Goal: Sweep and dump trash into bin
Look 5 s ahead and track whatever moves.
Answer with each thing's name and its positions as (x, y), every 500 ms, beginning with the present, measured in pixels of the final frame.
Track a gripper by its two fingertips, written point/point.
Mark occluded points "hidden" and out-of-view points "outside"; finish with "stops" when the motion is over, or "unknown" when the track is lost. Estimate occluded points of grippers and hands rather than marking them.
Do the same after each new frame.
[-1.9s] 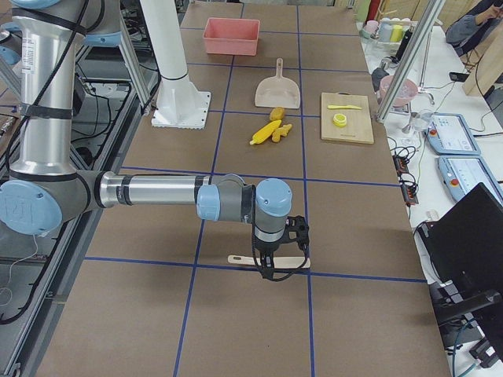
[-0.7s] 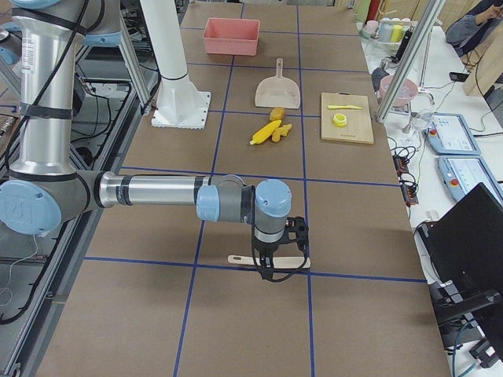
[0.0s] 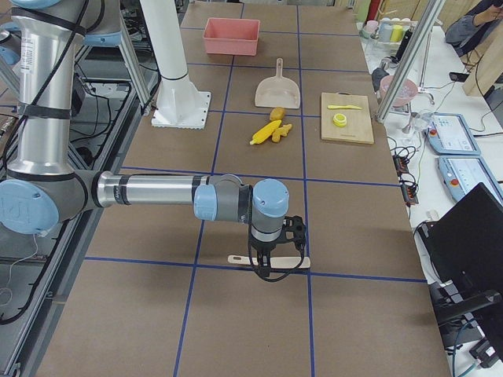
beige hand brush: (270, 262) (270, 262) (270, 262) (270, 262) (270, 262) (270, 262) (270, 262) (272, 258) (274, 253) (285, 242) (286, 238)
robot's left gripper: outside/(279, 4) outside/(278, 3) outside/(278, 3) outside/(278, 4) outside/(279, 3) outside outside/(296, 4) (305, 19)/(297, 26) (303, 39)/(291, 45) (301, 47)/(286, 51) (291, 57)/(275, 58)
robot's right gripper: (260, 244)/(263, 271) (250, 250)/(249, 277) (237, 258)/(236, 285) (242, 261)/(243, 287) (253, 253)/(254, 279) (256, 250)/(255, 275) (249, 252)/(247, 276) (247, 257)/(247, 265) (251, 248)/(251, 255) (261, 239)/(262, 246) (265, 234)/(267, 241)

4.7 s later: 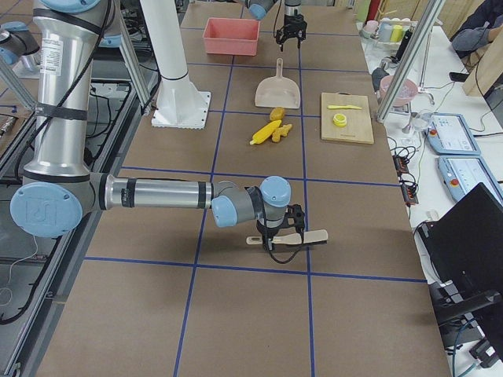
beige hand brush: (288, 239) (284, 238) (280, 236) (273, 215) (266, 193) (262, 168) (263, 149) (265, 141) (264, 141) (263, 139) (262, 136)
robot's left gripper: (297, 50)/(281, 53) (289, 60)/(273, 61) (283, 70)/(267, 70) (282, 74)/(267, 74) (283, 76)/(268, 76) (279, 78)/(273, 78) (281, 75)/(275, 75) (281, 71)/(276, 70) (281, 74)/(275, 74) stops
robot's right gripper: (265, 238)/(266, 245) (261, 234)/(262, 241) (255, 235)/(256, 242) (253, 227)/(255, 234) (240, 195)/(241, 203) (231, 163)/(231, 170) (238, 145)/(238, 152) (244, 137)/(244, 143) (243, 133)/(243, 139) stops

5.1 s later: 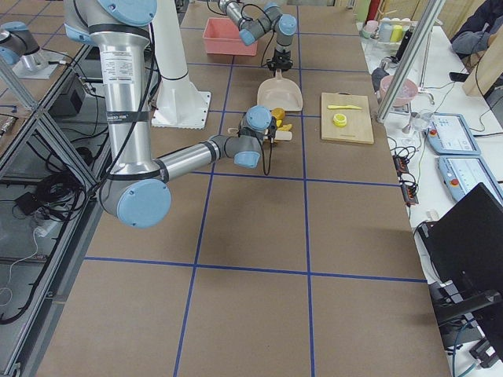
beige hand brush: (262, 135) (255, 136) (249, 137) (253, 128) (256, 120) (259, 119) (263, 119) (267, 119) (264, 128) (259, 133) (255, 130)
yellow corn cob: (266, 132) (266, 131) (267, 129) (268, 127) (269, 124) (269, 123) stops
robot's right gripper: (243, 130)/(242, 136) (236, 134)/(236, 140) (230, 130)/(229, 136) (228, 123)/(227, 129) (233, 112)/(232, 117) (237, 100)/(236, 105) (244, 96)/(242, 102) (248, 108)/(247, 114) (245, 121)/(244, 127) (239, 126)/(238, 132) (236, 127)/(236, 132)

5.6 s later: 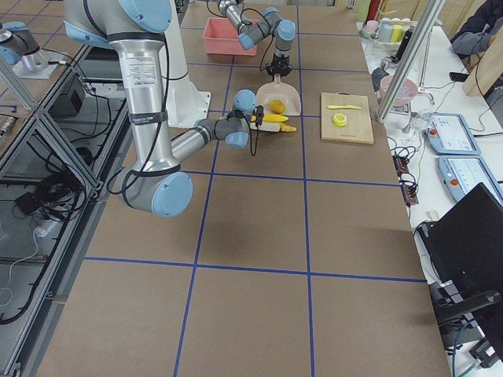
beige hand brush: (251, 125) (253, 117) (254, 109) (256, 104) (261, 106) (251, 123) (247, 123) (245, 118) (245, 113) (248, 107) (251, 102)
yellow corn cob: (270, 119) (268, 117) (265, 115) (264, 115) (267, 117) (270, 116) (272, 116) (274, 115) (276, 114) (279, 112) (281, 107)
robot's right gripper: (234, 120)/(233, 125) (233, 114)/(232, 119) (234, 104)/(233, 109) (238, 96)/(237, 101) (243, 98)/(242, 103) (233, 115)/(231, 120) (221, 118)/(220, 123) (223, 109)/(222, 114) (227, 103)/(225, 108) (231, 96)/(229, 101) (235, 93)/(234, 97)

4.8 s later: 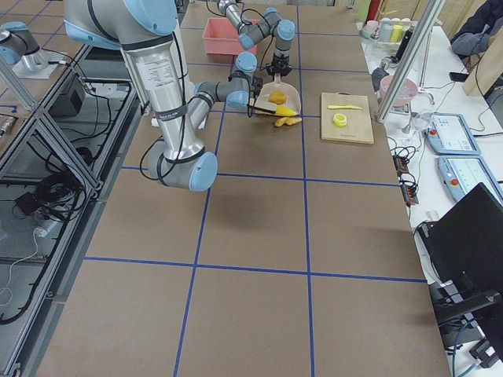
beige hand brush: (251, 104) (253, 99) (262, 103) (271, 109) (277, 115) (277, 120) (277, 122) (275, 119) (271, 114) (267, 111) (267, 106)
yellow corn cob: (281, 111) (282, 101) stops
yellow ginger root: (288, 121) (288, 121) (288, 121) (288, 121) (288, 120) (288, 119) (288, 117) (288, 114) (287, 110) stops
robot's right gripper: (234, 95)/(232, 99) (237, 90)/(235, 94) (241, 85)/(240, 89) (253, 95)/(252, 101) (260, 113)/(260, 118) (260, 123)/(261, 128) (259, 126)/(260, 131) (259, 120)/(260, 125) (256, 115)/(257, 120) (253, 112)/(254, 117) (251, 107)/(252, 112)

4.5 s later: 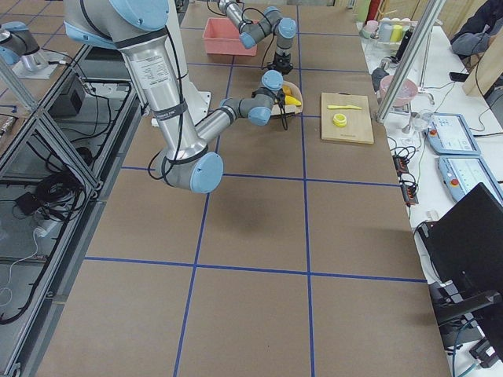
beige hand brush: (267, 111) (267, 106) (267, 101) (278, 102) (293, 104) (307, 108) (326, 151) (300, 187) (278, 209) (261, 221) (252, 227)
beige dustpan: (280, 97) (280, 97) (280, 97) (280, 96) (281, 95) (282, 94) (290, 91) (305, 81) (315, 66) (322, 48) (327, 35)
yellow corn cob: (283, 100) (283, 99) (284, 99) (284, 98) (284, 97) (285, 96) (288, 91) (307, 80) (319, 65) (325, 46) (330, 32)
brown potato: (282, 91) (282, 91) (282, 90) hidden hidden hidden (291, 86) (303, 76) (312, 62) (318, 45) (323, 33)
yellow ginger root: (286, 108) (286, 108) (286, 108) (287, 107) (287, 107) (288, 106) hidden (317, 82) (321, 71) (328, 51) (333, 37)
robot's left gripper: (280, 80)/(275, 80) (280, 81)/(275, 80) (280, 81)/(275, 80) (280, 81)/(275, 81) (281, 83)/(276, 83) (284, 84)/(279, 84) (289, 81)/(284, 82) (297, 73)/(292, 75) (301, 66)/(296, 68) (304, 49)/(299, 51) (305, 38)/(302, 41)
robot's right gripper: (252, 112)/(253, 117) (251, 107)/(251, 112) (251, 99)/(251, 104) (250, 91)/(250, 97) (257, 85)/(256, 91) (283, 101)/(283, 107) (302, 141)/(301, 147) (279, 181)/(279, 187) (248, 209)/(247, 215) (235, 216)/(235, 223) (229, 219)/(228, 226)

